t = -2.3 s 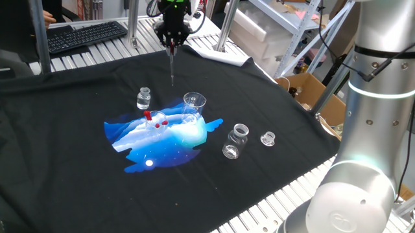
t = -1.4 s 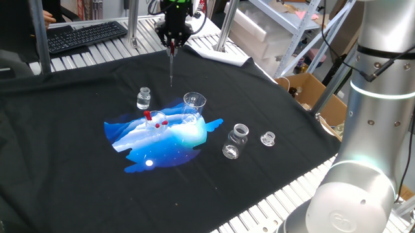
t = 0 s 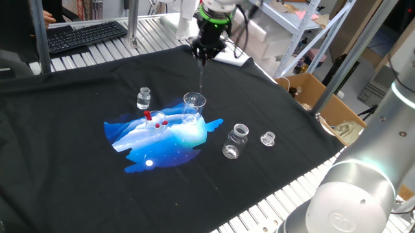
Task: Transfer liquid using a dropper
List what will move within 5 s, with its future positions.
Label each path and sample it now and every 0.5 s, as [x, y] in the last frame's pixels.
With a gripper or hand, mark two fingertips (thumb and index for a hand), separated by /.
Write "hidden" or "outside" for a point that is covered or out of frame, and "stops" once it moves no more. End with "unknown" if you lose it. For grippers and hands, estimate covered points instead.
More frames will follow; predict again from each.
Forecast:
glass dropper with red bulb: [202, 73] [202, 76] [199, 81] [196, 85] [195, 90] [193, 94] [193, 97] [193, 99] stops
gripper: [201, 65]/[202, 65] [200, 69]/[202, 69] [196, 74]/[198, 74] [194, 79]/[196, 79] [193, 84]/[194, 84] [192, 86]/[194, 87] [191, 90]/[193, 90] [191, 92]/[193, 92] stops

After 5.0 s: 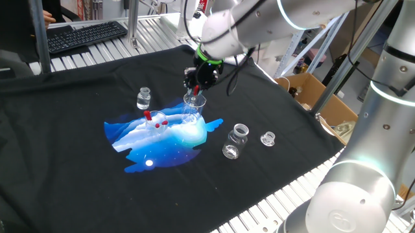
gripper: [190, 92]/[195, 93] [191, 90]/[200, 91] [195, 88]/[200, 89] [195, 87]/[200, 88] [195, 88]/[200, 88] [195, 88]/[200, 88] [195, 89]/[200, 90] [195, 89]/[200, 89] [197, 89]/[198, 89] [198, 88]/[198, 88] [199, 82]/[199, 82]

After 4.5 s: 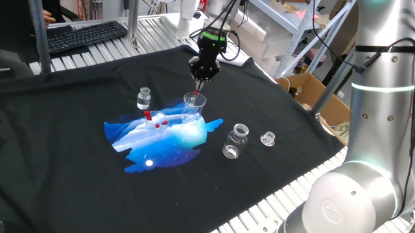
glass dropper with red bulb: [194, 100] [195, 95] [197, 89] [198, 83] [197, 76] [190, 75] [182, 81] [175, 87] [170, 91] [166, 95] [165, 97]
gripper: [198, 88]/[198, 88] [199, 82]/[199, 82] [200, 77]/[200, 77] [201, 69]/[202, 69] [200, 61]/[200, 61] [194, 59]/[195, 59] [185, 65]/[186, 65] [178, 72]/[179, 72] [172, 78]/[172, 78] [168, 83]/[169, 84] [168, 86]/[169, 86]

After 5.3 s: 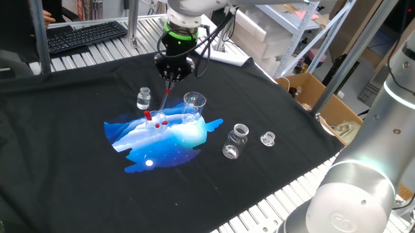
glass dropper with red bulb: [165, 98] [163, 96] [164, 97] [165, 98] [164, 98] [163, 102] [163, 104] [161, 106] [160, 108] stops
gripper: [169, 87]/[169, 87] [167, 84]/[167, 84] [167, 85]/[167, 85] [167, 85]/[168, 85] [167, 86]/[167, 86] [165, 89]/[166, 89] [165, 91]/[165, 91] [163, 96]/[163, 96] stops

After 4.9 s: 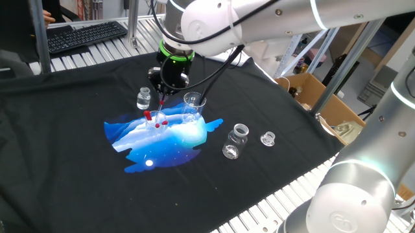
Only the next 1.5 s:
human hand: [51, 15]/[56, 21] [62, 13]/[64, 20] [73, 11]/[73, 19] [84, 9]/[82, 18]
gripper: [162, 98]/[162, 98] [159, 97]/[165, 99] [159, 97]/[165, 99] [170, 92]/[172, 92]

